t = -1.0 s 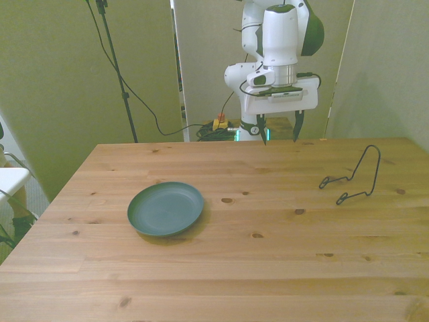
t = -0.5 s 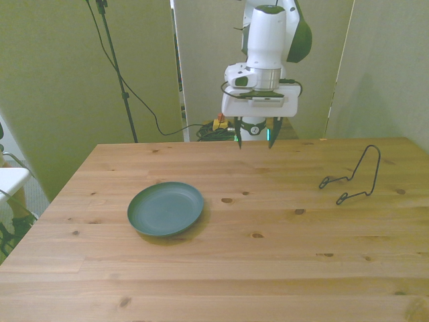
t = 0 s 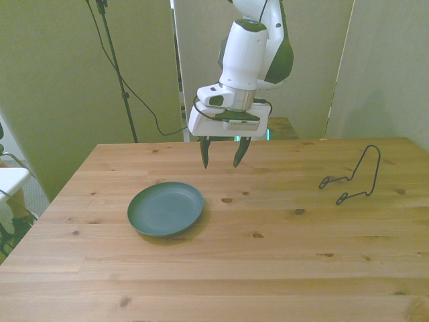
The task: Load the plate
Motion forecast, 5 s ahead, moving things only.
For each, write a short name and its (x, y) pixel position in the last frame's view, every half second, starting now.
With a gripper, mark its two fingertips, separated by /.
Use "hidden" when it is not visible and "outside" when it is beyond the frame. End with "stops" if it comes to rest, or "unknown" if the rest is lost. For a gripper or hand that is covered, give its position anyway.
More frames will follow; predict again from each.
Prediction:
teal plate: (166, 209) (166, 209) (166, 209) (166, 209) (160, 212) (154, 216) (154, 214) (162, 203) (221, 175) (268, 158) (288, 158)
robot gripper: (206, 169)/(235, 168) (190, 177)/(217, 176) (170, 186)/(195, 185) (166, 195)/(190, 192) (170, 199)/(185, 195) (175, 201)/(182, 198) (181, 198)/(183, 196) (190, 186)/(193, 184) (242, 154)/(244, 152) (278, 132)/(280, 130) (292, 129)/(294, 127)

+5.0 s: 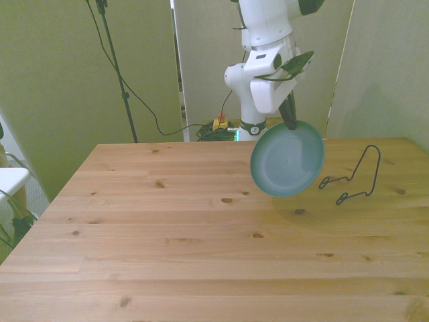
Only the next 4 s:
teal plate: (288, 158) (330, 149) (359, 148) (362, 148) (361, 149) (359, 151) (360, 153) (360, 159) (361, 160)
robot gripper: (292, 129)/(294, 127) (330, 119)/(332, 117) (354, 118)/(355, 116) (357, 119)/(358, 117) (355, 121)/(356, 119) (353, 123)/(354, 121) (353, 124)/(355, 122) (354, 126)/(355, 119) (355, 127)/(355, 113)

